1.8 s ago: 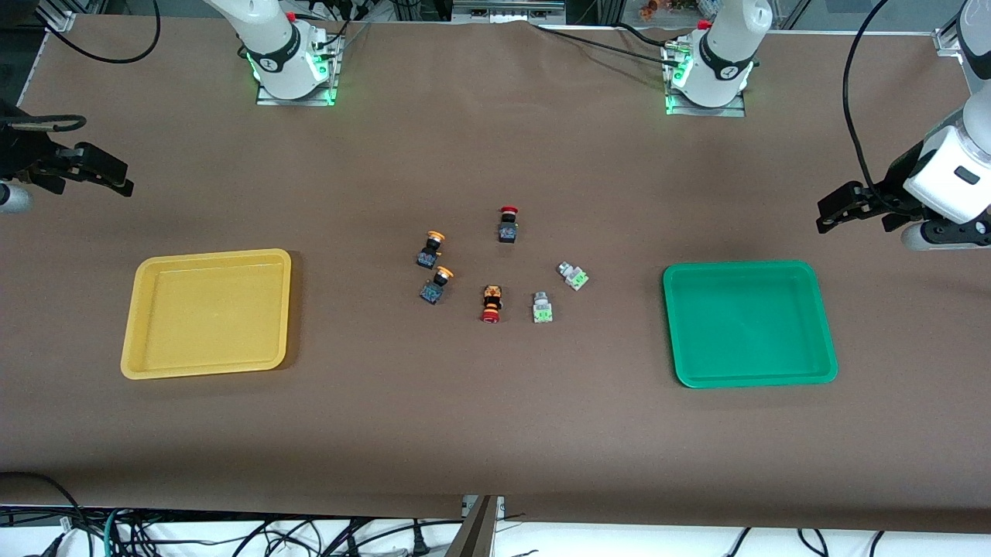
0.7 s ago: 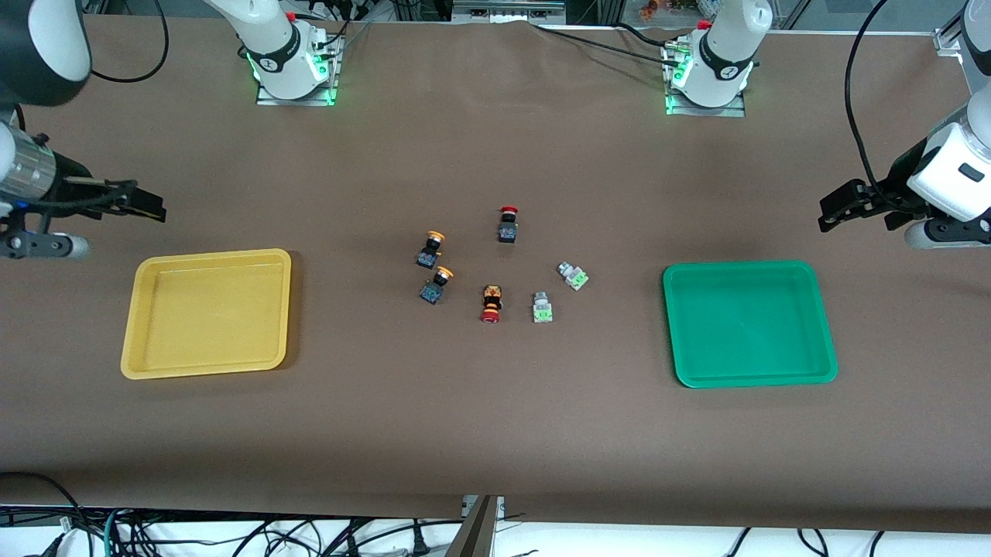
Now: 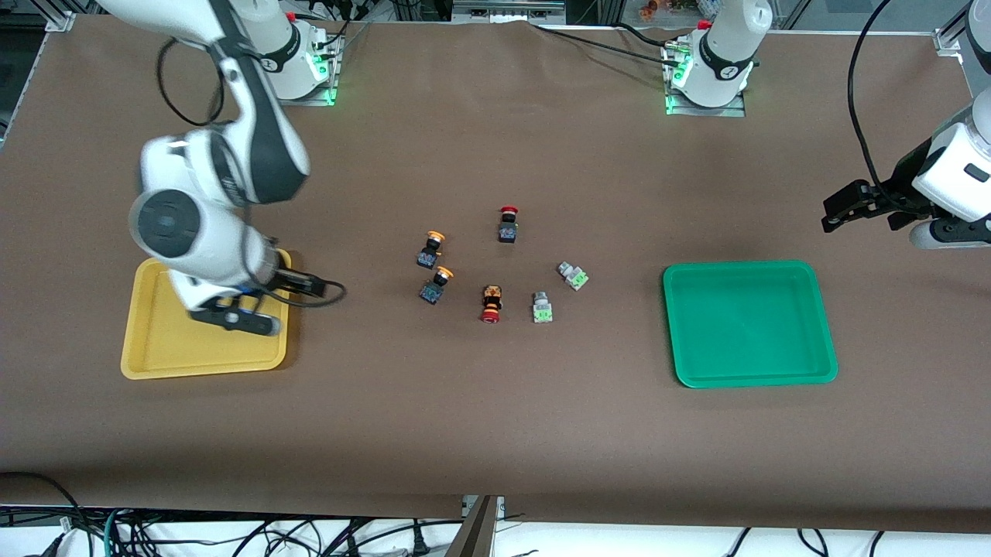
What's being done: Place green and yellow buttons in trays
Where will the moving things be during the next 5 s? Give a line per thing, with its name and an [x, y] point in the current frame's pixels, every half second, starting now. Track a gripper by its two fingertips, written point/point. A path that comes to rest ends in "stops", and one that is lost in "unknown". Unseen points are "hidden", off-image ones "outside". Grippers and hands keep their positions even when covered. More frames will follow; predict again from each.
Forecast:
yellow-capped black button: [437, 285] [437, 285] [437, 285] [427, 292] [384, 298] [236, 302] [203, 301] [200, 299] [200, 299] [200, 299] hidden
yellow-capped black button: [430, 249] [430, 249] [430, 249] [430, 249] [430, 249] [430, 249] [430, 249] [430, 249] [430, 249] [430, 249] [385, 265]
green and white button: [573, 275] [573, 275] [573, 275] [573, 275] [573, 275] [573, 274] [620, 290] [688, 306] [736, 314] hidden hidden
robot's left gripper: [826, 226]/[887, 223] [765, 225]/[822, 220] [623, 283]/[663, 267] [557, 274]/[590, 255] [563, 279]/[595, 258] [566, 280]/[588, 266] [583, 288]/[599, 281] [680, 310]/[698, 308] [733, 312]/[759, 313] [675, 315]/[713, 314] [562, 319]/[596, 303]
robot's right gripper: [270, 282]/[317, 294] [389, 292]/[425, 313] [415, 292]/[448, 313] [427, 293]/[446, 304] [370, 317]/[387, 324] [210, 318]/[228, 319] [186, 305]/[205, 307] [197, 313]/[239, 316] [325, 291]/[365, 302] [393, 264]/[431, 277] [414, 255]/[441, 263]

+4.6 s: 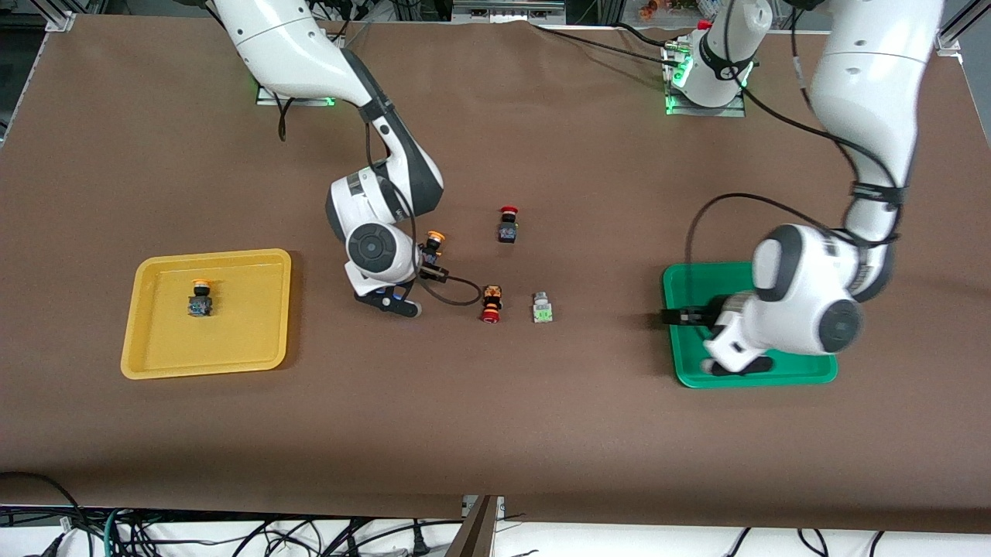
yellow-capped black button: [430, 249] [379, 266] [328, 284] [276, 301] [257, 302] [248, 302] stops
green and white button: [542, 308] [542, 308] [542, 308] [542, 308] [555, 314] [621, 318] [693, 321] [700, 327] stops
robot's left gripper: [659, 315]/[698, 312] [556, 318]/[590, 301] [537, 313]/[569, 293] [524, 307]/[556, 288] [539, 308]/[553, 301] [601, 315]/[618, 311] [692, 313]/[709, 312] [690, 319]/[725, 319] [721, 309]/[768, 310] [795, 187]/[856, 189] [805, 193]/[865, 193]
robot's right gripper: [396, 263]/[434, 275] [417, 255]/[441, 262] [405, 271]/[423, 276] [271, 309]/[290, 311] [234, 306]/[259, 308] [173, 296]/[219, 298] [92, 244]/[148, 244] [73, 199]/[136, 197] [71, 165]/[134, 162] [72, 171]/[134, 168] [70, 175]/[134, 171]

